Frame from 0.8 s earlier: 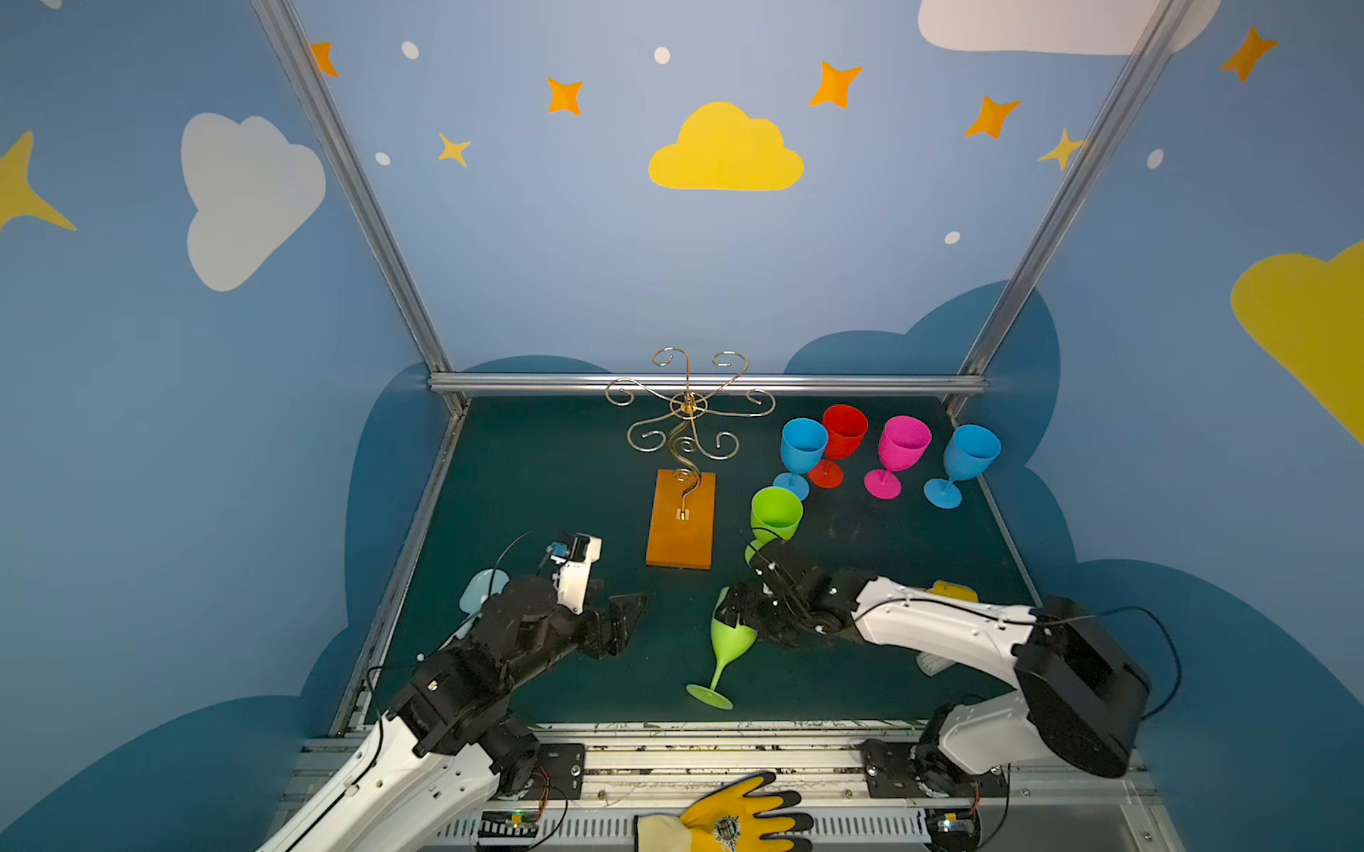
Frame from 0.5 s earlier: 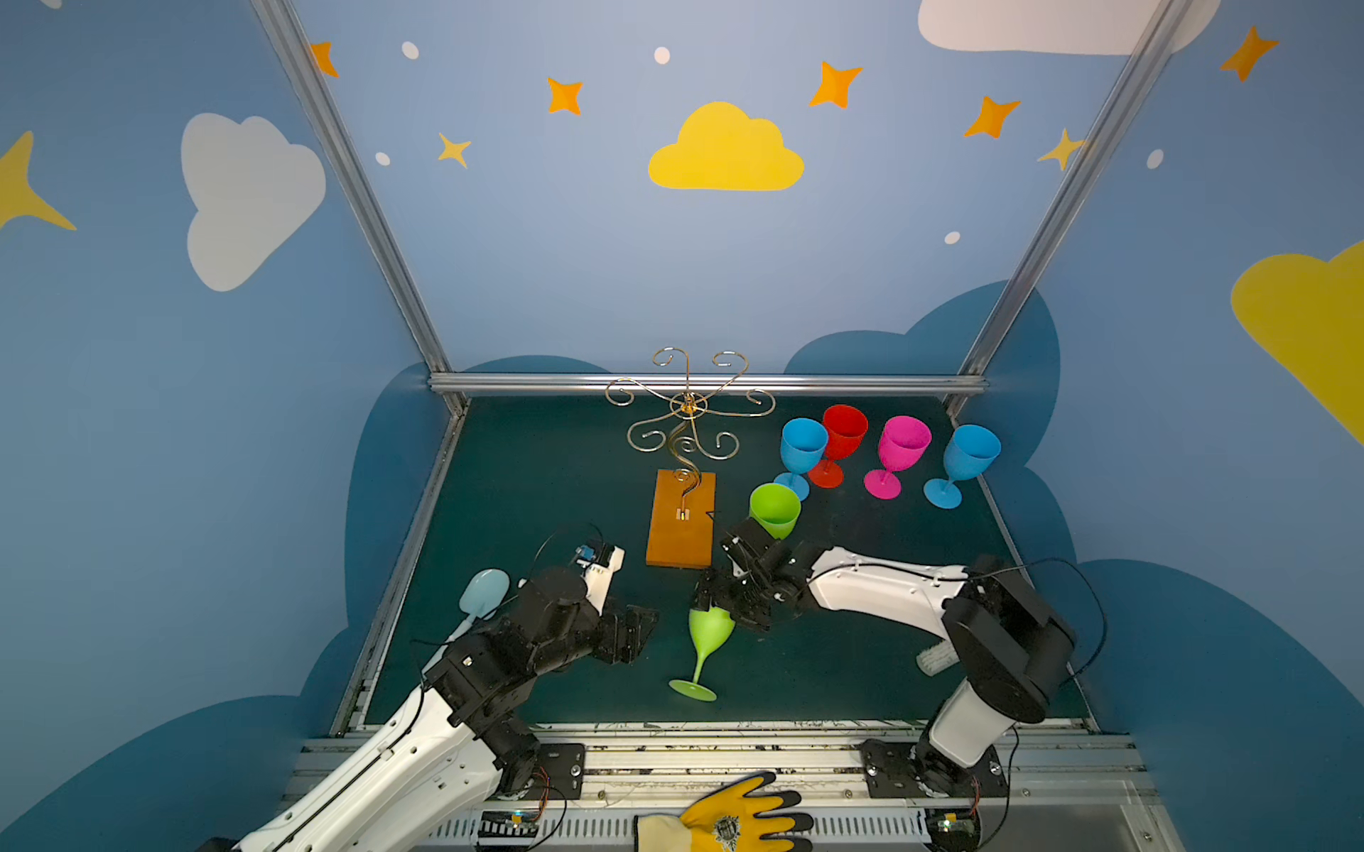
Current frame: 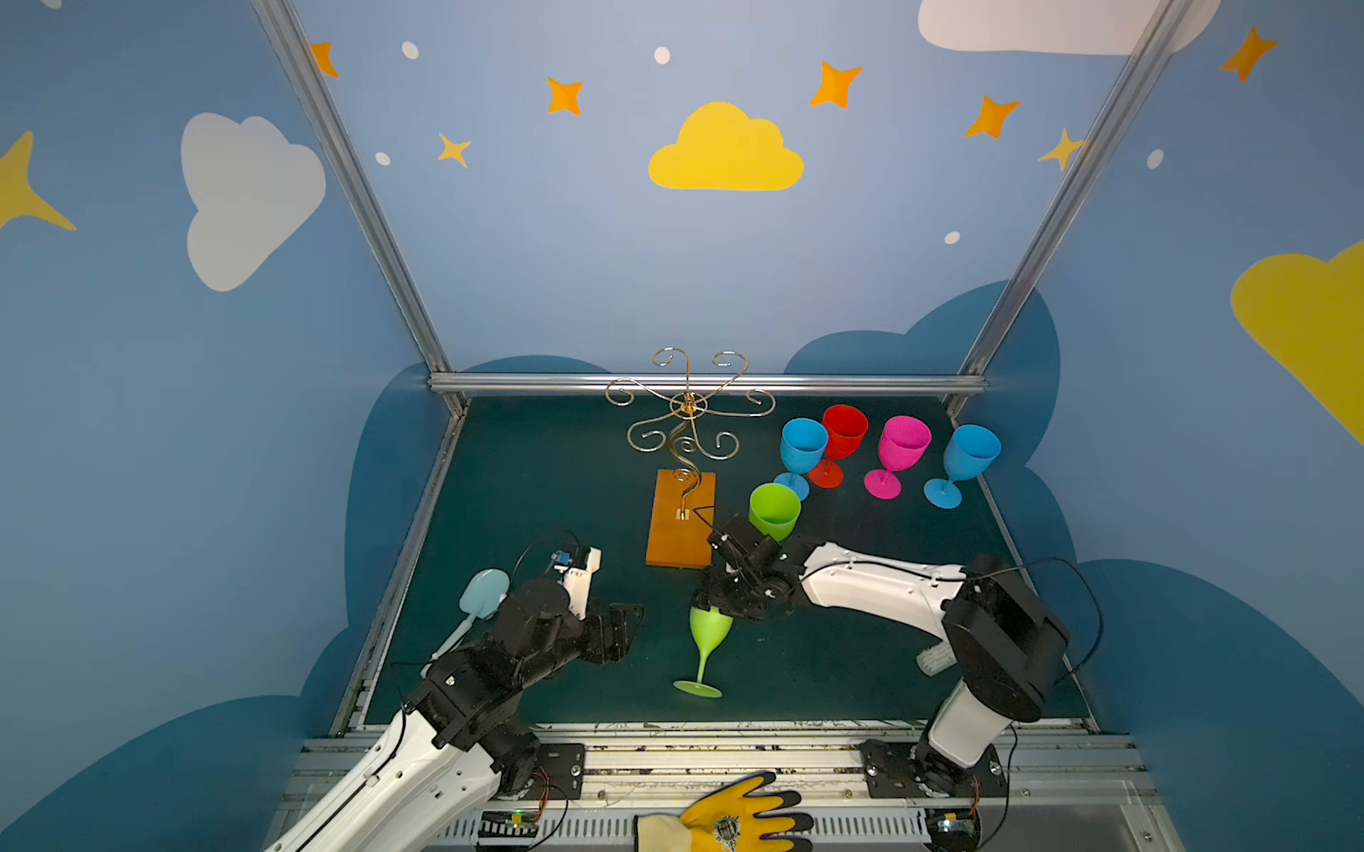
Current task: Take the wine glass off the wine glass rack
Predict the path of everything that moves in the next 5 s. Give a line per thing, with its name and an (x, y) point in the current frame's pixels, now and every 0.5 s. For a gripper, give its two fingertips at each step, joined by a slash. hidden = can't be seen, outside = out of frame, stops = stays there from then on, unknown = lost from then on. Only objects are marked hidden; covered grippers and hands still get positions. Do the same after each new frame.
green plastic wine glass: (705, 637) (723, 620) (726, 606) (718, 606) (708, 610) (701, 610) (692, 605) (670, 596) (624, 577) (600, 548) (595, 525)
left gripper: (644, 609)/(633, 643) (631, 573)/(624, 603) (666, 550)/(669, 569) (686, 550)/(689, 564) (688, 561)/(683, 577) (677, 569)/(673, 584) (665, 570)/(662, 585) (638, 571)/(634, 586) (598, 561)/(594, 577) (584, 531)/(581, 548) (581, 501)/(581, 521)
right gripper: (705, 581)/(695, 605) (714, 579)/(710, 609) (726, 595)/(711, 612) (726, 606)/(705, 621) (719, 611)/(696, 626) (714, 617)/(692, 635) (712, 624)/(691, 643) (713, 630)/(693, 652) (711, 631)/(718, 662) (758, 596)/(773, 633) (824, 550)/(831, 589)

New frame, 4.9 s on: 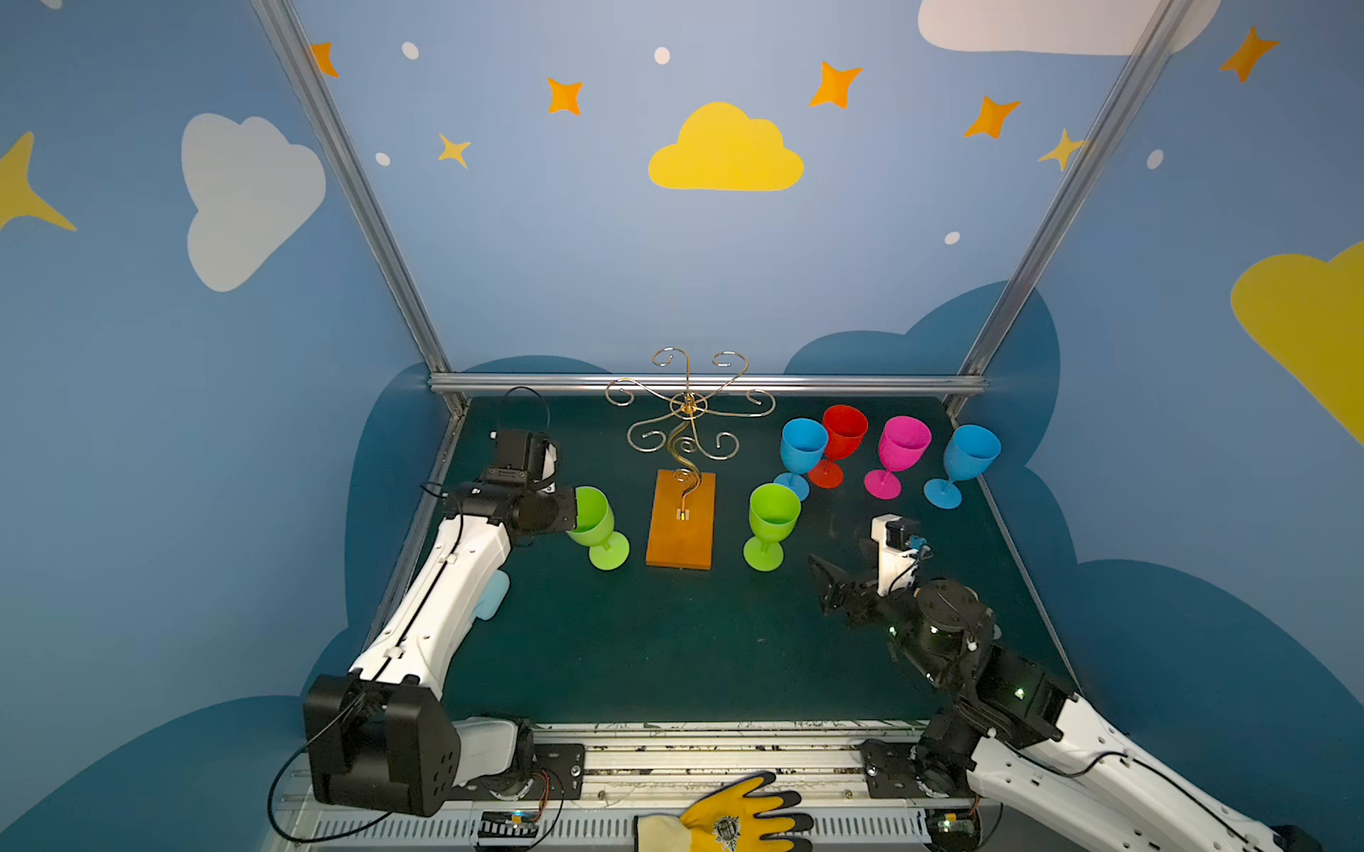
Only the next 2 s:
left gripper: (584, 503)/(582, 520) (572, 497)/(578, 526) (559, 503)/(572, 540) (546, 544)/(559, 576) (550, 537)/(560, 571)
right gripper: (812, 558)/(823, 599) (858, 527)/(856, 563) (891, 505)/(879, 537) (876, 517)/(866, 549) (878, 522)/(867, 554)

